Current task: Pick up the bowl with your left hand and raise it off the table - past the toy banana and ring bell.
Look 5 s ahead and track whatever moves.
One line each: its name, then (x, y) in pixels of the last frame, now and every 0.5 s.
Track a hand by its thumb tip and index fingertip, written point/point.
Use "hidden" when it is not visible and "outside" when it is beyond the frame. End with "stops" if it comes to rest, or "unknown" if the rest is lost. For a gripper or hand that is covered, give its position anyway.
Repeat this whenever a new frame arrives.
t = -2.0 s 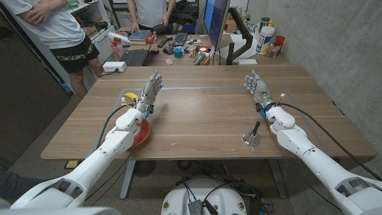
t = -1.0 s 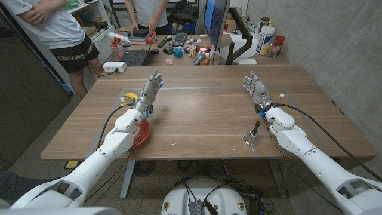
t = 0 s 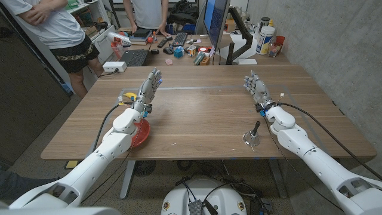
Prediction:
left robot hand: (156, 68)/(160, 72) (156, 67)/(160, 71) (154, 67)/(158, 70) (152, 68)/(155, 70) (149, 69)/(152, 71) (148, 69)/(151, 71) (147, 70)/(149, 72) (146, 70)/(148, 71) (146, 71)/(148, 71) (145, 72)/(147, 72) (143, 75)/(146, 74)

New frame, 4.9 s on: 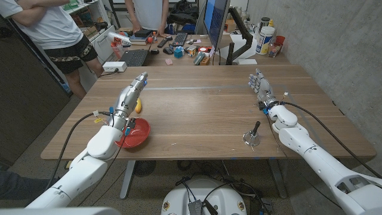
left robot hand: (143, 74)/(146, 73) (141, 77)/(143, 75) (139, 79)/(141, 76) (136, 82)/(138, 78) (134, 84)/(136, 80) (132, 87)/(133, 82) (128, 89)/(129, 84) (126, 92)/(126, 86) (127, 95)/(126, 88) (129, 97)/(126, 90) (129, 99)/(125, 91)

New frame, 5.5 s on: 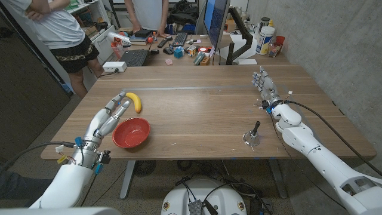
left robot hand: (130, 101)/(124, 93) (130, 105)/(124, 97) (131, 108)/(124, 100) (132, 111)/(124, 102) (133, 113)/(124, 102) (137, 116)/(124, 102) (141, 120)/(126, 103) (142, 123)/(127, 105) (142, 126)/(127, 107) (141, 130)/(127, 109) (140, 133)/(125, 112)

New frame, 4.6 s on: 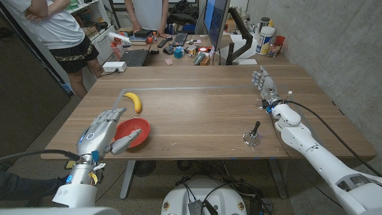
left robot hand: (141, 130)/(126, 109) (140, 134)/(125, 112) (139, 137)/(125, 116) (142, 139)/(129, 118) (143, 141)/(130, 120) (143, 142)/(129, 122) (142, 144)/(128, 124) (143, 144)/(130, 126) stops

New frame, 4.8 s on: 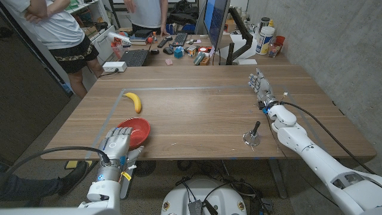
left robot hand: (144, 147)/(131, 128) (144, 146)/(133, 127) (145, 147)/(134, 128) (146, 148)/(135, 129) (146, 149)/(136, 130) (146, 149)/(136, 132) (147, 147)/(139, 133) (145, 145)/(141, 135) stops

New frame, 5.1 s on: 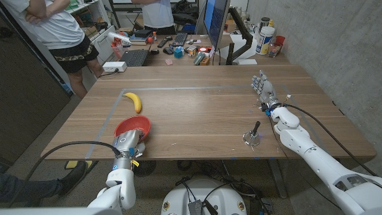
red bowl: (133, 130) (132, 129) (131, 128) (131, 127) (130, 122) (130, 118) (130, 114) (132, 108) (133, 102) (131, 98) (130, 97)
left robot hand: (142, 140)/(142, 132) (141, 139)/(141, 130) (141, 137)/(140, 129) (140, 136)/(139, 127) (140, 133)/(139, 124) (139, 130)/(138, 120) (139, 126)/(139, 116) (140, 121)/(140, 111) (141, 115)/(140, 105) (140, 111)/(139, 101) (139, 110)/(138, 100)

